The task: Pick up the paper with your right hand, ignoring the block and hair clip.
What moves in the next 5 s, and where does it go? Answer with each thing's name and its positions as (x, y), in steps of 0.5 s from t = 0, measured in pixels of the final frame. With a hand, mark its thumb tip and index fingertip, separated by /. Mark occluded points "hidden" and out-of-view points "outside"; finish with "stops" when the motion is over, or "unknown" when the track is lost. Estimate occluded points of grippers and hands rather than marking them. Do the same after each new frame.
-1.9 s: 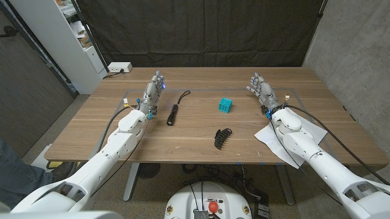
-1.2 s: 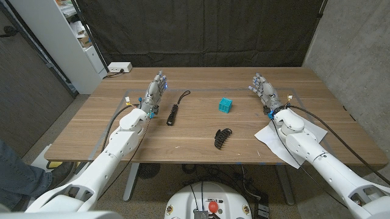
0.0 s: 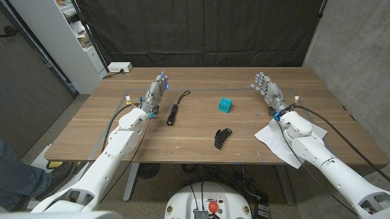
right hand: (261, 72)/(257, 75) (263, 74)/(258, 76) (265, 75)/(260, 77) (267, 76)/(262, 77) (268, 77)/(263, 79) (269, 80)/(264, 81) (271, 83)/(265, 84) (272, 85)/(267, 85) (274, 87)/(270, 87) (276, 89)/(273, 89) (277, 91)/(275, 91)

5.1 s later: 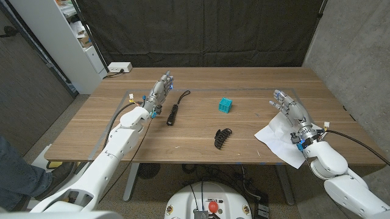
right hand: (277, 92)/(275, 91) (278, 94)/(277, 91) (278, 96)/(278, 91) (276, 98)/(276, 92) (273, 100)/(274, 93) (270, 102)/(273, 93) (267, 104)/(272, 94) (266, 108)/(272, 96) (266, 111)/(271, 98) (265, 115)/(271, 100) (264, 120)/(270, 104)

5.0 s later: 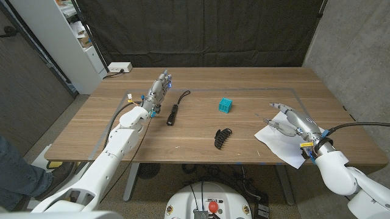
left hand: (166, 71)/(170, 75) (167, 71)/(171, 76) (168, 72)/(172, 77) (168, 72)/(172, 77) (168, 72)/(172, 77) (168, 72)/(173, 77) (169, 72)/(173, 78) (170, 72)/(174, 78) (171, 72)/(175, 78) stops
right hand: (264, 120)/(270, 104) (265, 125)/(270, 109) (267, 129)/(272, 112) (268, 133)/(274, 114) (269, 137)/(274, 115) (270, 139)/(275, 117) (271, 141)/(276, 119) (273, 142)/(278, 121) (274, 144)/(278, 122) (274, 144)/(278, 124) (274, 145)/(278, 127)

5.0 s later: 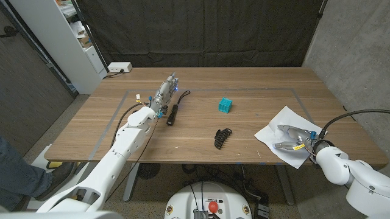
white paper sheet: (291, 134) (291, 134) (291, 134) (291, 132) (289, 129) (288, 127) (287, 126) (287, 125) (287, 123) (287, 121) (287, 118)
right hand: (274, 145)/(278, 127) (274, 146)/(278, 128) (274, 144)/(278, 129) (273, 141)/(277, 128) (274, 139)/(276, 127) (275, 136)/(276, 126) (276, 133)/(276, 126) (277, 130)/(276, 124) (277, 127)/(277, 121) (278, 125)/(279, 118) (278, 121)/(280, 115)

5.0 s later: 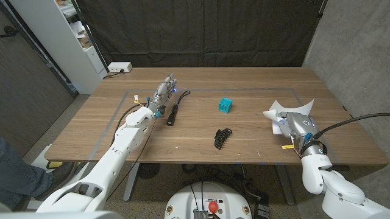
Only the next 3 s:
white paper sheet: (287, 118) (288, 114) (288, 109) (290, 104) (292, 99) (293, 94) (294, 91)
right hand: (278, 121)/(280, 115) (278, 117)/(279, 111) (279, 113)/(279, 106) (281, 107)/(281, 101) (282, 102)/(282, 96) (283, 98)/(283, 92) (284, 96)/(284, 89)

